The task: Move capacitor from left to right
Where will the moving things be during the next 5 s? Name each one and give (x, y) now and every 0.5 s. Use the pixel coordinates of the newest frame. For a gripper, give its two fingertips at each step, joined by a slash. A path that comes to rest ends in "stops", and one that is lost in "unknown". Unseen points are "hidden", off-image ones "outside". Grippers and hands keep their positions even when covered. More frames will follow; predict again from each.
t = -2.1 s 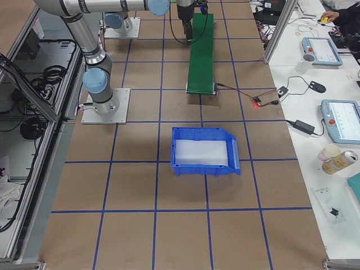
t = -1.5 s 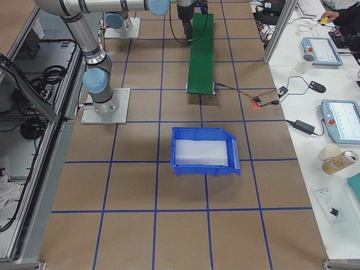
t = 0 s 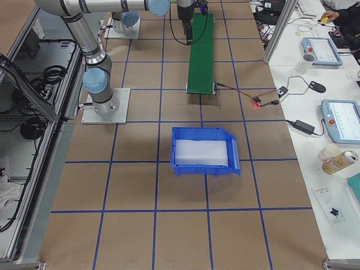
robot's left gripper: outside outside outside/(186, 0) outside/(185, 3) (184, 0)/(184, 4) (184, 4)/(184, 6) (184, 2)/(184, 4) (189, 0)/(188, 2) (198, 3)/(197, 5) (202, 5)/(202, 7) (204, 12)/(204, 14)

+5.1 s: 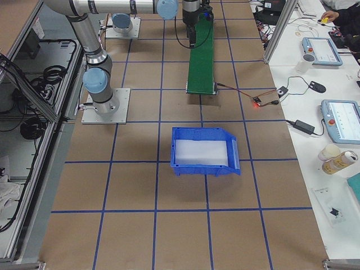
robot's left gripper: (204, 12)/(204, 14) (205, 16)/(205, 18) (205, 17)/(205, 20) (204, 19)/(205, 22) (204, 21)/(205, 24) (205, 18)/(206, 23) (199, 6)/(201, 12) outside outside stops
robot's right gripper: (189, 39)/(192, 49) (192, 43)/(195, 54) (193, 44)/(195, 55) (193, 44)/(195, 55) (193, 45)/(196, 55) (194, 45)/(196, 55) (194, 45)/(196, 56) (197, 46)/(199, 57) (204, 56)/(206, 68) (205, 68)/(207, 81) (205, 69)/(207, 82)

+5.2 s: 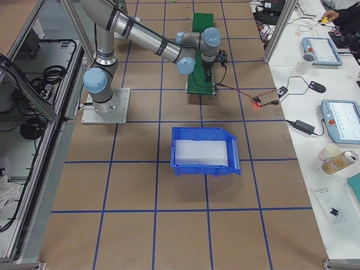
dark cylindrical capacitor: hidden hidden hidden (202, 55) (202, 60) (202, 65) (202, 69) (202, 74) (202, 78) (209, 82) (214, 95)
robot's right gripper: (205, 69)/(207, 82) (205, 69)/(207, 82) (205, 69)/(207, 82) (205, 69)/(207, 81) (206, 68)/(208, 81) (206, 66)/(207, 79) (206, 65)/(207, 78) (205, 68)/(206, 80) (204, 75)/(204, 82) (207, 79)/(208, 83) (219, 92)/(221, 96)

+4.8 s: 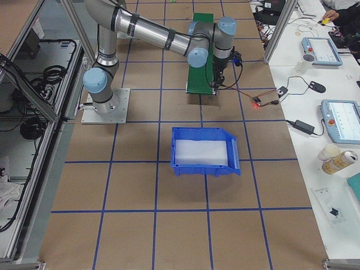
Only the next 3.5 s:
dark cylindrical capacitor: (215, 85) (212, 112) (209, 139) (207, 152) stops
robot's right gripper: (215, 84)/(217, 88) (217, 112)/(220, 117) (206, 143)/(209, 149) (202, 143)/(208, 154) (201, 101)/(210, 114) (198, 57)/(205, 68) (191, 37)/(194, 48) (190, 36)/(193, 46)

